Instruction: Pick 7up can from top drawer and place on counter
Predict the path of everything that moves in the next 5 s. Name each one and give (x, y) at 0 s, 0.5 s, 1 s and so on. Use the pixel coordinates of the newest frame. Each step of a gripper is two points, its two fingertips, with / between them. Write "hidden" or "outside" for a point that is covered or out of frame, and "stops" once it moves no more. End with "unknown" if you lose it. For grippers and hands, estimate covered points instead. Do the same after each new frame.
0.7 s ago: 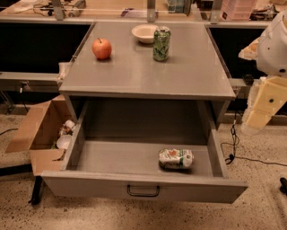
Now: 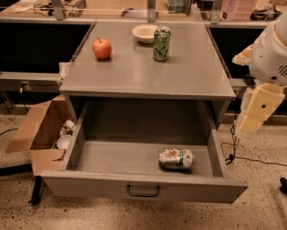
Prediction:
robot gripper with yellow fingers: (241, 136)/(234, 60) (227, 146)/(220, 73) (213, 156)/(206, 86) (199, 165)/(193, 100) (186, 175)/(181, 115) (176, 180)/(173, 126) (174, 175)/(175, 126) (173, 169)/(177, 124) (170, 168)/(176, 124) (168, 169)/(175, 126) (167, 173)/(172, 135)

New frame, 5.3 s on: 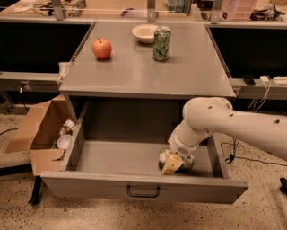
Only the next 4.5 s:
white and green 7up can: (176, 159) (177, 162) (182, 155) (189, 135) (193, 125) (191, 106) (188, 81) (185, 74) (181, 67) (182, 66)
robot gripper with yellow fingers: (166, 174)/(170, 141) (166, 173)/(168, 149) (172, 164)/(173, 144) (179, 143)/(180, 123) (182, 134)/(183, 114) (179, 115)/(181, 95) (177, 89)/(178, 71) (173, 82)/(175, 64) (170, 74)/(172, 57) (170, 73)/(173, 56)

